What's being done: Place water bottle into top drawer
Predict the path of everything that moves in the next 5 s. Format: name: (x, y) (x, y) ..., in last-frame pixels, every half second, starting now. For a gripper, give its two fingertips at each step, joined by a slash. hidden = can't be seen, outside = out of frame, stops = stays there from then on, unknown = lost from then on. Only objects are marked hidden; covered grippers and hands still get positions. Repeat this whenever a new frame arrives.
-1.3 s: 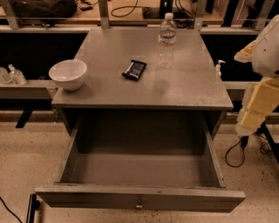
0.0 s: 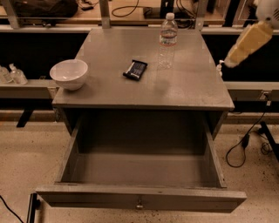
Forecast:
clear plastic water bottle: (167, 42) (167, 42) (167, 42) (167, 42) (167, 42) (164, 41) (164, 39) (172, 31) (195, 16) (191, 19) (189, 24)
robot gripper with yellow fingers: (228, 64)/(239, 40) (209, 45)/(219, 27) (190, 26)/(199, 15) (177, 30)/(186, 20) (164, 35)/(174, 24) (152, 37)/(160, 27) (150, 36)/(157, 26) (159, 27)/(164, 17) (178, 11)/(183, 0) (176, 14)/(181, 2) (175, 16)/(181, 3)

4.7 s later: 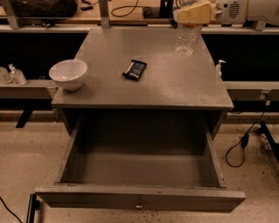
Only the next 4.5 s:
clear plastic water bottle: (190, 20) (189, 30) (190, 49) (180, 60) (160, 99) (156, 115) (153, 130) (151, 144) (151, 154) (150, 153)
robot gripper with yellow fingers: (175, 15)/(180, 3) (175, 23)/(180, 10) (173, 44)/(179, 29) (163, 56)/(169, 41) (143, 99)/(151, 82) (141, 116)/(148, 99) (138, 132)/(144, 116) (137, 146)/(142, 130) (138, 157)/(142, 140) (138, 157)/(143, 135)

